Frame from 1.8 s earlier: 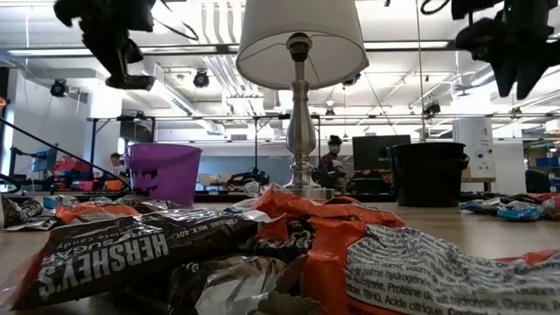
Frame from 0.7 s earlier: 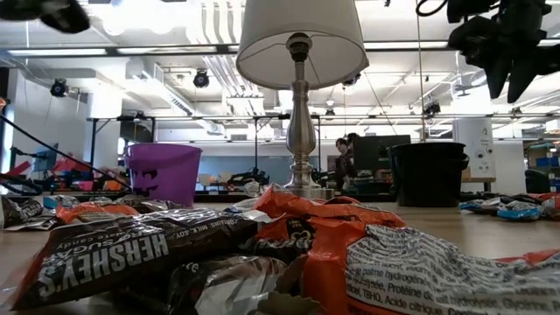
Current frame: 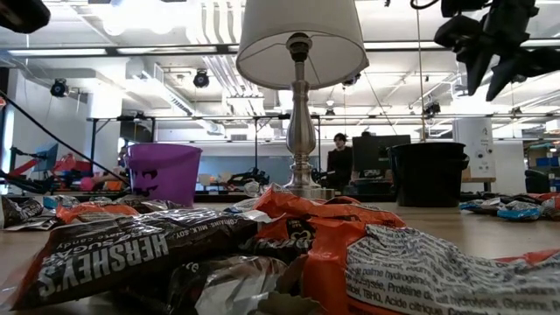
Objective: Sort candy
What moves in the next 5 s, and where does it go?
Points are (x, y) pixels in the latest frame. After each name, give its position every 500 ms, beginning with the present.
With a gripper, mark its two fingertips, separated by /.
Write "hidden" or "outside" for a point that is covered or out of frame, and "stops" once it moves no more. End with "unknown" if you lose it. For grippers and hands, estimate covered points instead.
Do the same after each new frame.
robot's left gripper: outside outside outside outside outside outside (37, 12)/outside (49, 15)/(37, 1) stops
robot's right gripper: (471, 95)/(484, 99) (469, 95)/(483, 99) (474, 94)/(487, 99) (476, 95)/(489, 100) (476, 96)/(487, 100) (460, 72)/(468, 82) (417, 68)/(421, 83) (357, 97)/(361, 112) (310, 122)/(312, 134) (304, 148)/(304, 162) (312, 199)/(310, 206)

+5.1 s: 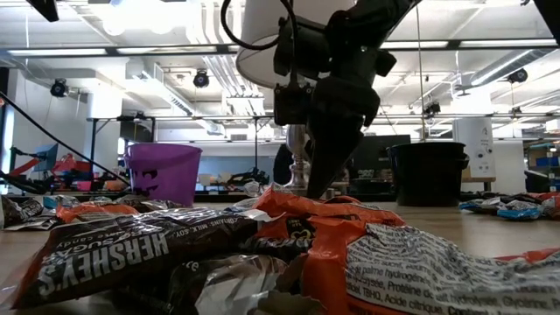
small orange candy packet: hidden hidden hidden hidden (242, 58) (210, 3) hidden hidden hidden (210, 0) (208, 1)
robot's left gripper: (51, 18)/(39, 5) (51, 18)/(39, 5) (51, 18)/(38, 5) (51, 18)/(38, 5) (86, 20)/(80, 9) outside outside outside outside outside outside
robot's right gripper: (313, 200)/(311, 206) (323, 207)/(321, 209) (329, 214)/(328, 215) (332, 201)/(332, 201) (257, 69)/(257, 70) (215, 4)/(215, 5) outside outside outside outside outside

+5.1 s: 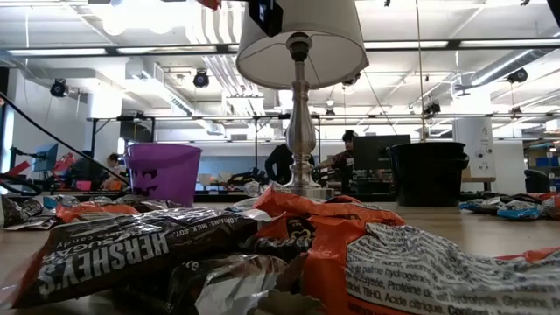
small orange candy packet: (207, 1) (196, 9) (168, 53) (157, 72) (156, 100) (160, 125) (160, 140) hidden hidden hidden hidden
robot's left gripper: outside outside (159, 48)/(159, 48) (153, 67)/(153, 67) (152, 86)/(152, 86) (156, 118)/(156, 118) (159, 120)/(158, 121) (154, 118)/(152, 118) stops
robot's right gripper: outside outside outside/(227, 19) (260, 16)/(264, 35) (268, 24)/(274, 41) (290, 28)/(296, 46) (318, 52)/(324, 67) (355, 89)/(361, 98) (454, 172)/(457, 167) (499, 169)/(503, 163) (519, 178)/(523, 175)

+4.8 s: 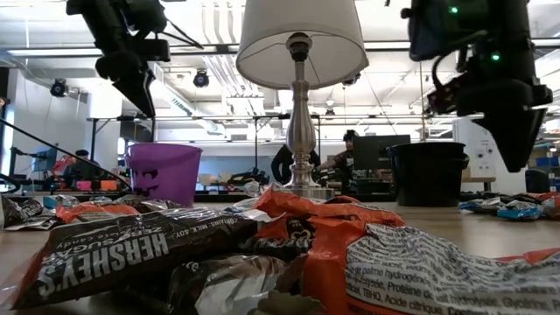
dark brown candy bar: (516, 199) (516, 199) (515, 199) (513, 199) (502, 187) (468, 145) (395, 83) (298, 32) (244, 9) hidden hidden
blue and white candy packet: (520, 211) (520, 211) (518, 211) (514, 210) (506, 210) (498, 211) stops
robot's left gripper: (153, 115)/(151, 115) (154, 115)/(153, 114) (154, 115)/(153, 115) (154, 115)/(153, 114) (154, 115)/(153, 115) (154, 115)/(153, 114) (162, 93)/(158, 87) (169, 56)/(160, 43) (183, 1)/outside outside outside
robot's right gripper: (519, 173)/(524, 169) (519, 191)/(523, 187) (530, 209)/(534, 203) (522, 208)/(523, 208) (513, 199)/(513, 199) (493, 160)/(493, 160) (383, 75)/(383, 75) (297, 38)/(297, 38) outside outside outside

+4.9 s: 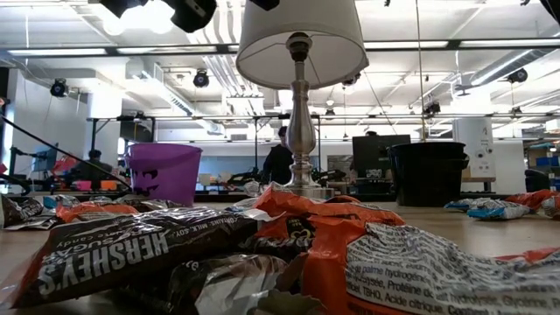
robot's right gripper: outside outside outside outside outside outside/(245, 17) (253, 7)/(261, 28) (256, 37)/(265, 52) (258, 40)/(267, 54) (264, 43)/(273, 58) (269, 46)/(275, 60)

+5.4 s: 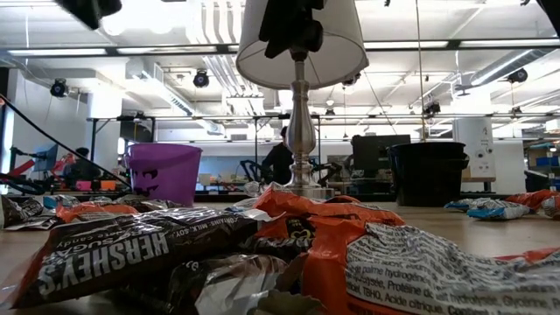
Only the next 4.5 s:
orange Reese's packet: (328, 211) (328, 211) (328, 211) (328, 211) (328, 211) (327, 210) (325, 209) (327, 209) (340, 212) (354, 215)
robot's left gripper: (94, 25)/(78, 9) (105, 3)/outside (98, 17)/(85, 8) (94, 19)/(81, 10) (93, 19)/(82, 9) (85, 17)/(73, 6) (77, 16)/(63, 4) (73, 19)/(59, 7) stops
robot's right gripper: (266, 45)/(269, 58) (306, 14)/(305, 39) (346, 104)/(345, 125) (374, 122)/(369, 147) (412, 206)/(396, 223) (377, 209)/(366, 223) (384, 254)/(376, 261) (391, 268)/(391, 268) (409, 215)/(409, 215) (431, 239)/(431, 239)

